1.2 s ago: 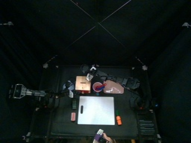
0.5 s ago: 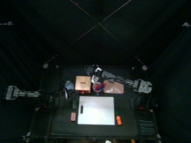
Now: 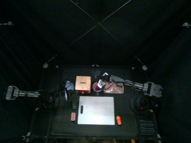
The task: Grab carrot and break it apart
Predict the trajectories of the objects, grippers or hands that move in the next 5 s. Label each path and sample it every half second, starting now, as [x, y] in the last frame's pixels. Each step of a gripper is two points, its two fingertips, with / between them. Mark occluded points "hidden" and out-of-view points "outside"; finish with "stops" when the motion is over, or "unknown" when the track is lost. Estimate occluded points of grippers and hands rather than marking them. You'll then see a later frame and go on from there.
red plastic knife: [101, 86] [101, 86] [101, 86] [101, 86] [101, 85] [102, 83] [102, 81] [100, 86] [96, 95] [95, 97] [95, 97]
robot's left gripper: [77, 92]/[77, 93] [77, 92]/[77, 93] [76, 91]/[77, 92] [76, 91]/[77, 92] [76, 91]/[77, 92] [76, 91]/[77, 92] [76, 91]/[77, 92] [77, 92]/[77, 93] [78, 95]/[78, 98] [82, 97]/[82, 103] [86, 97]/[86, 103]
robot's right gripper: [96, 83]/[98, 81] [101, 86]/[104, 82] [102, 85]/[106, 81] [102, 85]/[105, 83] [103, 84]/[104, 83] [104, 79]/[105, 79] [108, 78]/[109, 78] [106, 85]/[107, 84] [103, 95]/[103, 94] [102, 97]/[102, 96] [102, 97]/[102, 96]

